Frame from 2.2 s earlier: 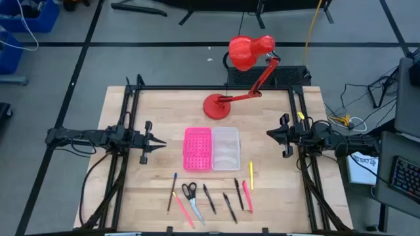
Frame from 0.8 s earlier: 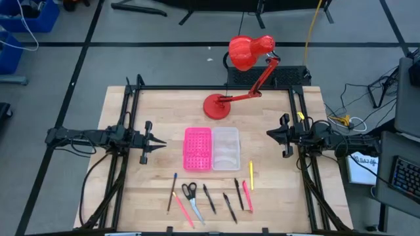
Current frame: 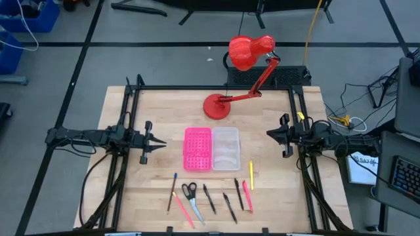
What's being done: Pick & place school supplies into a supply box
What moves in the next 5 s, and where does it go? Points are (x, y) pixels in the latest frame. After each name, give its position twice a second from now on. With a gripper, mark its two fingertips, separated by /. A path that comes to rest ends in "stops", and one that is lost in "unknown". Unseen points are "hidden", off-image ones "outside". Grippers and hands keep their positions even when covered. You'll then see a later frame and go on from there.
robot's left gripper: (167, 143)/(166, 146) (167, 143)/(166, 146) (167, 143)/(166, 146) (167, 143)/(166, 146) (167, 143)/(166, 146) (167, 143)/(166, 146) (167, 143)/(166, 145) (171, 126)/(172, 128) (168, 137)/(170, 138) (172, 163)/(175, 165) (172, 167)/(181, 174)

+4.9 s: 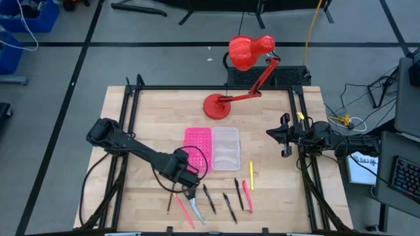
brown pencil with blue eraser: (172, 193) (172, 193) (169, 191) (166, 188) (165, 187) (165, 187) (165, 187) (165, 187) (165, 187) (168, 184) (195, 169)
robot's left gripper: (172, 166)/(179, 171) (170, 171)/(179, 179) (170, 173)/(177, 179) (175, 178)/(179, 181) (173, 177)/(177, 184) (174, 175)/(178, 183) (175, 174)/(179, 182) (175, 176)/(178, 184) (178, 179)/(179, 182) (178, 174)/(179, 175) (195, 156)/(196, 156)

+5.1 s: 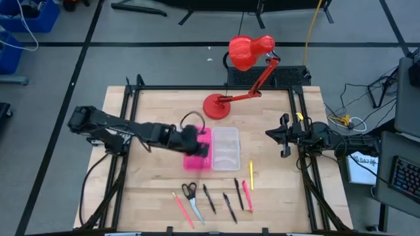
brown pencil with blue eraser: (200, 167) (223, 148) (225, 147) (220, 148) (215, 149) (215, 151) (218, 152) (224, 154) (228, 157) (228, 155) (229, 151)
robot's left gripper: (207, 149)/(208, 149) (229, 131)/(230, 131) (228, 133)/(229, 133) (223, 135)/(224, 135) (218, 135)/(219, 135) (217, 136)/(221, 136) (218, 137)/(224, 138) (228, 167)/(228, 168) (227, 186)/(227, 186) (230, 174)/(230, 174) (234, 176)/(234, 176)

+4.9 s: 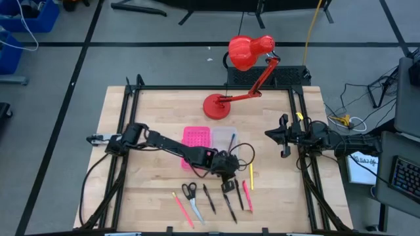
pink pencil: (183, 210) (183, 210) (183, 210) (183, 210) (183, 210) (183, 210) (183, 210) (183, 210) (184, 208) (189, 194) (210, 162)
robot's left gripper: (236, 175)/(236, 175) (207, 142)/(207, 142) (189, 149)/(189, 149) (179, 173)/(178, 176) (178, 180)/(173, 188) (180, 191)/(173, 199) (180, 195)/(172, 202) (178, 196)/(174, 200) (175, 196)/(174, 196) (178, 182)/(178, 182) (208, 146)/(208, 146)
robot's right gripper: (264, 133)/(264, 133) (264, 133)/(264, 133) (264, 133)/(264, 133) (269, 128)/(269, 128) stops

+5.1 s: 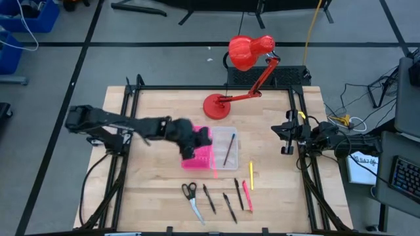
pink pencil: (213, 157) (219, 146) (221, 149) stops
robot's left gripper: (211, 143)/(211, 144) (220, 133)/(220, 133) (219, 136)/(219, 136) (219, 137)/(218, 138) (223, 134)/(217, 135) (193, 128)/(193, 128) (185, 125)/(185, 125) (181, 119)/(181, 119) (175, 121)/(175, 121) (173, 114)/(173, 114) (176, 122)/(176, 122)
robot's right gripper: (271, 127)/(271, 127) (270, 127)/(270, 127) (269, 128)/(269, 128) (269, 128)/(269, 128) (268, 129)/(268, 129) (266, 131)/(266, 131) (265, 131)/(265, 131) (265, 131)/(265, 131) (265, 131)/(265, 131) stops

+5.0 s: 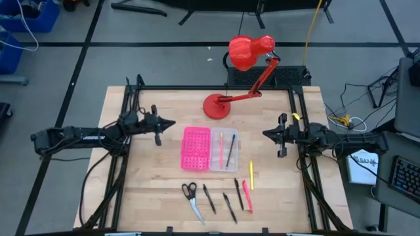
robot's left gripper: (176, 122)/(176, 122) (176, 135)/(176, 135) (165, 144)/(165, 144) (166, 139)/(166, 139) (162, 129)/(163, 130) stops
robot's right gripper: (262, 132)/(262, 132) (263, 131)/(263, 131) (263, 131)/(263, 131) (263, 131)/(263, 131) (261, 127)/(261, 127) (251, 130)/(251, 130) (260, 173)/(260, 173) (255, 173)/(260, 171) (251, 175)/(258, 172) (247, 177)/(252, 175) (255, 179)/(259, 177)

